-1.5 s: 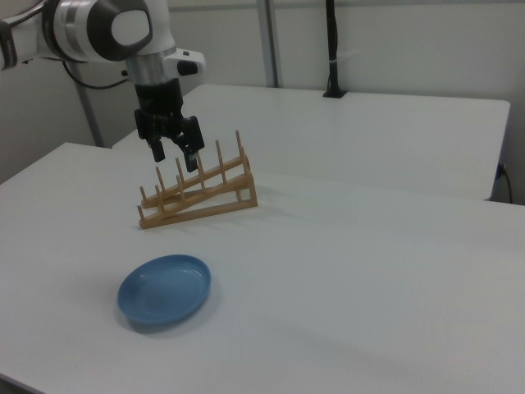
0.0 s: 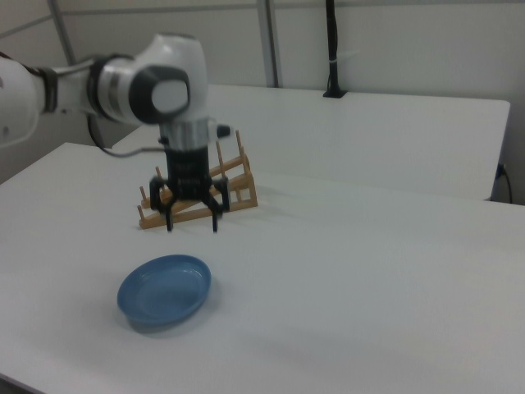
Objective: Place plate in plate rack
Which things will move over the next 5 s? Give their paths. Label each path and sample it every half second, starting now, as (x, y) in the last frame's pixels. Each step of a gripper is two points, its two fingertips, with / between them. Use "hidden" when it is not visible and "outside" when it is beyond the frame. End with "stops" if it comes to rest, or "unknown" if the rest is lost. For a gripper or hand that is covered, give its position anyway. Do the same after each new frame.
blue plate: (164, 290) (164, 290) (164, 290) (165, 282) (172, 219) (179, 157) (187, 108) (198, 107) (213, 118) (212, 131) (211, 145)
black robot gripper: (170, 231)/(215, 231) (182, 250)/(215, 251) (195, 270)/(214, 271) (206, 280)/(214, 281) (205, 219)/(212, 219) (204, 157)/(210, 157) (204, 110)/(208, 109) (206, 109)/(210, 105) (218, 118)/(221, 114) stops

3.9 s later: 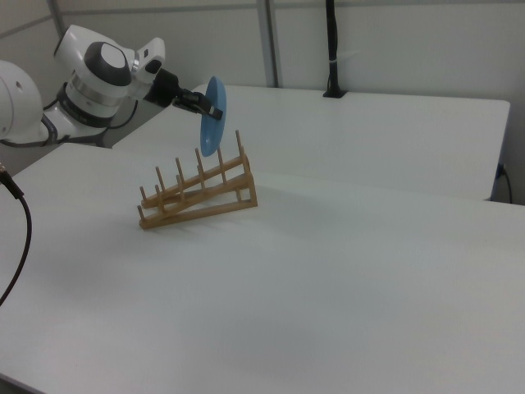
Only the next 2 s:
blue plate: (213, 117) (212, 130) (211, 143) (212, 150) (214, 151)
black robot gripper: (218, 118)/(221, 114) (218, 118)/(221, 114) (217, 118)/(220, 114) (210, 114)/(213, 110) (203, 109)/(206, 104)

